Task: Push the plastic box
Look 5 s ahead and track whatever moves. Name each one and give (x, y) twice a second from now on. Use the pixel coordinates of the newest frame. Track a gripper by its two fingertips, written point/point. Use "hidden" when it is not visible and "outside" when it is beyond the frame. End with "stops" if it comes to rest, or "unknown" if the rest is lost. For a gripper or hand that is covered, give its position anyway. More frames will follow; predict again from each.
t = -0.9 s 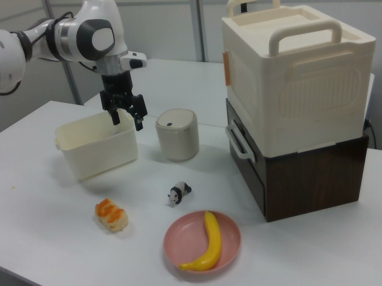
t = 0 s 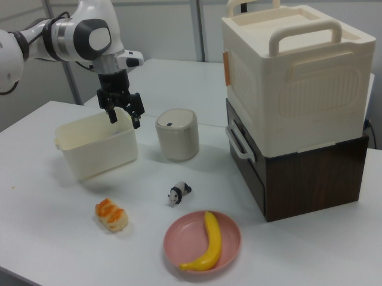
gripper: (137, 128)/(116, 123) (138, 127)/(117, 122) (137, 128)/(116, 123) (127, 126)/(101, 126) (121, 129)/(92, 134) (118, 141)/(91, 148) (111, 137)/(86, 146) (112, 133)/(87, 142) (115, 124)/(89, 128) (130, 119)/(107, 116) (132, 116)/(108, 110)

